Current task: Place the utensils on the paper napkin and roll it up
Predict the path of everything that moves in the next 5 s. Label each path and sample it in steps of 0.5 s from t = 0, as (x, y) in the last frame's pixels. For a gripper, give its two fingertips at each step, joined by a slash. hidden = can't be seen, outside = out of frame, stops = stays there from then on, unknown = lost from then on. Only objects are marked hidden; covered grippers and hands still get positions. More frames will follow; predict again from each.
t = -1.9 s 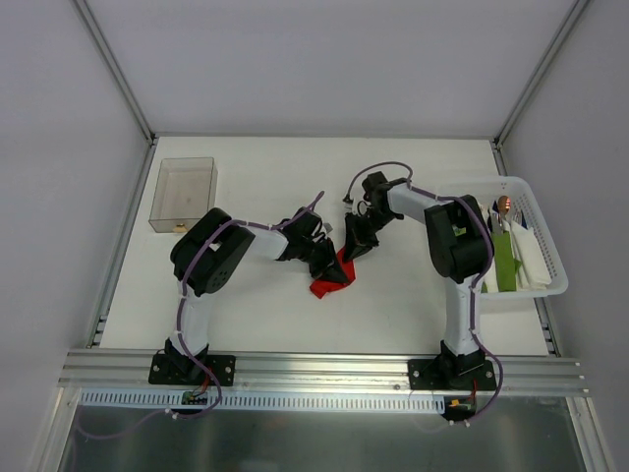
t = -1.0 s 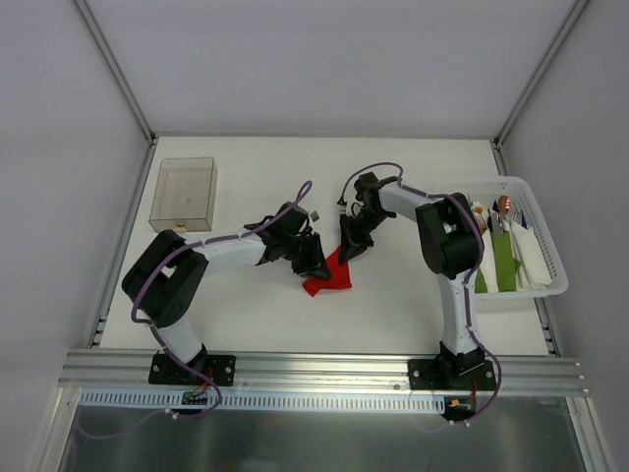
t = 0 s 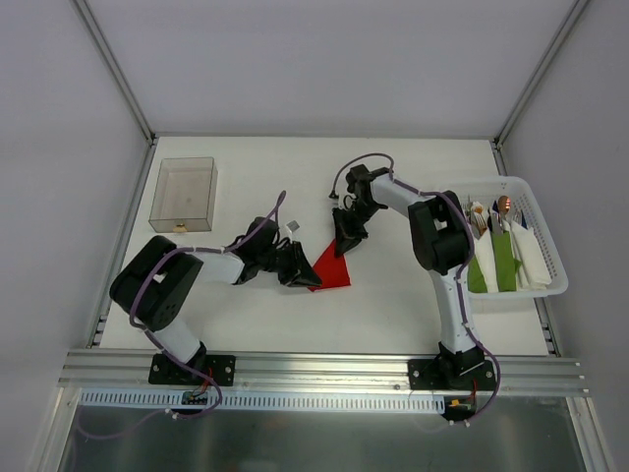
robot's left gripper: (320, 283)/(322, 281) (318, 275)/(319, 274) (320, 276)/(320, 276) (320, 276)/(320, 275) (320, 274)/(320, 274) (319, 275)/(320, 274) (317, 273)/(317, 273) (317, 273)/(317, 273) (316, 274)/(316, 273) (308, 281)/(309, 280) (308, 253)/(317, 249)
robot's right gripper: (336, 256)/(336, 256) (334, 255)/(334, 255) (330, 251)/(338, 250) (328, 242)/(330, 243) (314, 248)/(314, 248) (317, 251)/(317, 251) (322, 237)/(322, 237) (319, 246)/(319, 246) (322, 259)/(322, 259) stops

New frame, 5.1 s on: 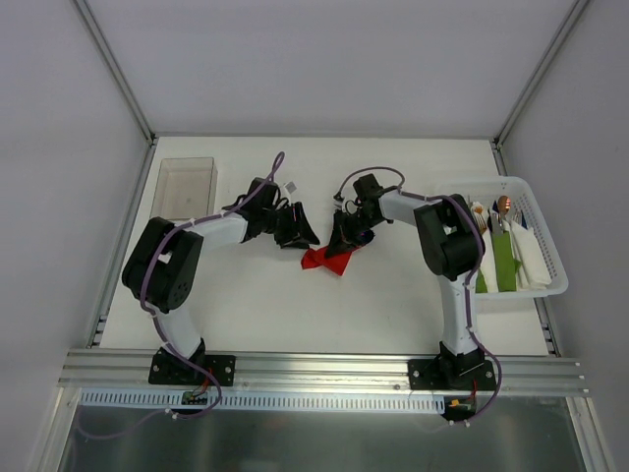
red paper napkin: (332, 258) (331, 260) (330, 263) (326, 265) (322, 269) (325, 273) (330, 280) (332, 288) stops
blue metallic utensils: (339, 249) (338, 251) (337, 252) (333, 254) (328, 257) (330, 261) (333, 268) (333, 275) stops
robot's left gripper: (310, 246)/(319, 242) (312, 239)/(317, 237) (312, 262)/(313, 262) (308, 287)/(309, 287) (314, 248)/(315, 247) (300, 266)/(301, 266) (301, 293)/(302, 293) (310, 275)/(311, 274) (321, 289)/(321, 289) (326, 292)/(327, 292) (326, 292)/(326, 292)
robot's right gripper: (326, 257)/(326, 257) (326, 258)/(326, 258) (326, 259)/(326, 259) (320, 261)/(320, 261) (317, 267)/(317, 267) (321, 271)/(321, 271) (327, 283)/(327, 283) (329, 288)/(329, 288) (329, 288)/(329, 288) (329, 288)/(329, 288) (328, 271)/(332, 270)

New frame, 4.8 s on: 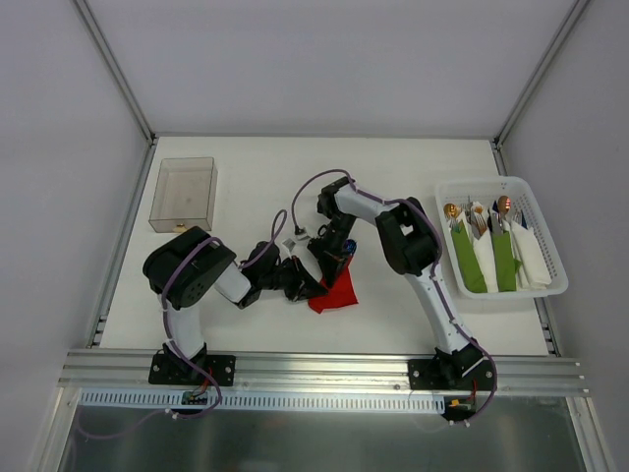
red paper napkin: (334, 288) (335, 286) (335, 285) (335, 285) (332, 283) (327, 278) (325, 276) (324, 274) (323, 277) stops
blue metallic utensils: (334, 274) (333, 274) (333, 273) (332, 273) (329, 271) (325, 268) (323, 266) (321, 263) (319, 265) stops
robot's left gripper: (326, 293)/(326, 293) (326, 292)/(326, 292) (326, 292)/(326, 292) (325, 292)/(326, 292) (325, 290)/(327, 287) (304, 263)/(315, 259) (306, 262)/(316, 258) (305, 244)/(311, 243) (307, 245)/(312, 250) (316, 251)/(318, 258) (320, 261)/(321, 264)
robot's right gripper: (329, 287)/(330, 286) (352, 253)/(357, 253) (342, 264)/(351, 265) (344, 262)/(345, 263) (342, 260)/(342, 260) (336, 254)/(336, 254) (334, 251)/(334, 251) (331, 246)/(331, 246) (328, 248)/(328, 248) (324, 251)/(324, 251) (322, 253)/(322, 253)

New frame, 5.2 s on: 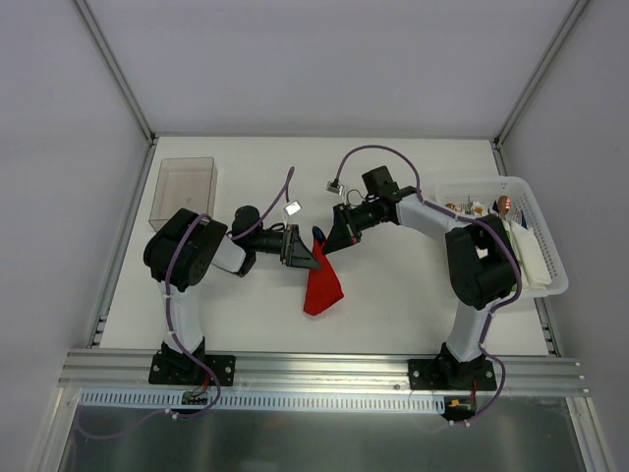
red paper napkin: (322, 281) (327, 279) (326, 234) (313, 222) (301, 209) (304, 212) (308, 213) stops
blue metallic utensils: (316, 269) (317, 266) (312, 225) (297, 216) (282, 207) (285, 210) (289, 210) (289, 205) (293, 208) (300, 205) (303, 204)
robot's left gripper: (321, 263)/(322, 265) (325, 263)/(325, 263) (317, 218)/(317, 218) (287, 197)/(288, 197) (285, 201)/(285, 201) (286, 203)/(287, 203) (294, 204)/(294, 204) (292, 197)/(293, 196) (296, 202)/(297, 202) (304, 199)/(305, 198) (308, 197)/(308, 197)
robot's right gripper: (322, 252)/(322, 252) (321, 249)/(321, 249) (346, 198)/(352, 197) (358, 198)/(370, 193) (328, 217)/(338, 213) (327, 219)/(327, 219) (332, 222)/(332, 222) (352, 207)/(369, 194) (325, 230)/(339, 208) (315, 233)/(331, 212) (315, 229)/(323, 220)

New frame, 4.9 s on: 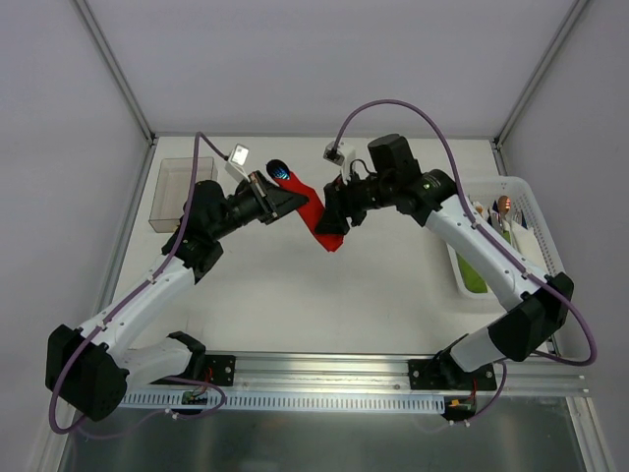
red paper napkin: (312, 210) (313, 210) (313, 211) (318, 208) (323, 200) (323, 201) (323, 201) (323, 201) (324, 202) (325, 208) (327, 210)
blue metallic utensils: (303, 205) (305, 204) (306, 205) (311, 200) (317, 191) (317, 192) (317, 192) (317, 192) (318, 193) (320, 198) (323, 200)
robot's left gripper: (307, 198)/(308, 197) (309, 196)/(310, 196) (311, 197)/(312, 197) (306, 196)/(316, 194) (297, 198)/(309, 197) (316, 198)/(320, 197) (320, 199)/(322, 199) (322, 202)/(323, 201) (324, 204)/(324, 204) (325, 209)/(325, 209) (328, 212)/(328, 212)
robot's right gripper: (315, 230)/(324, 219) (316, 226)/(319, 224) (316, 228)/(317, 227) (317, 226)/(317, 226) (324, 215)/(324, 215) (323, 216)/(323, 216) (323, 216)/(323, 216) (323, 216)/(323, 216) (323, 218)/(324, 218) (324, 213)/(327, 212) (324, 210)/(325, 210)

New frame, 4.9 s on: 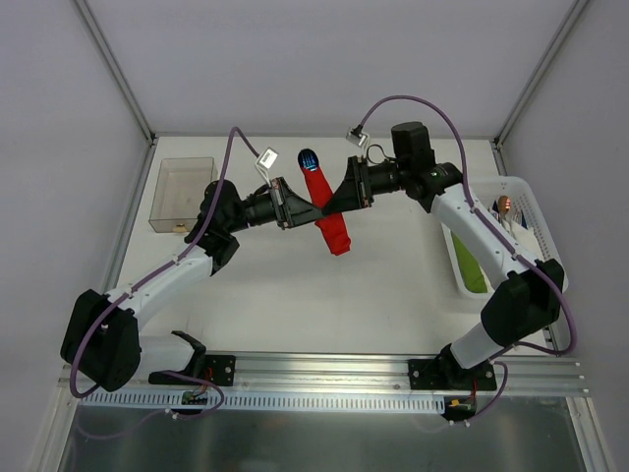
red paper napkin: (327, 210) (327, 208) (327, 210) (328, 212) (329, 213) (329, 214) (330, 215) (349, 211) (402, 208) (466, 225) (490, 244)
blue metallic utensils: (323, 201) (323, 199) (324, 200) (325, 202) (326, 204) (326, 205) (327, 205) (346, 201) (400, 199) (464, 217) (488, 236)
robot's right gripper: (323, 211)/(324, 211) (324, 209)/(325, 209) (326, 200)/(327, 202) (325, 201)/(327, 204) (325, 205)/(328, 209) (326, 205)/(328, 208) (326, 209)/(327, 209) (336, 203)/(336, 203) (395, 201)/(395, 201) (474, 220)/(474, 220) (492, 235)/(492, 235)

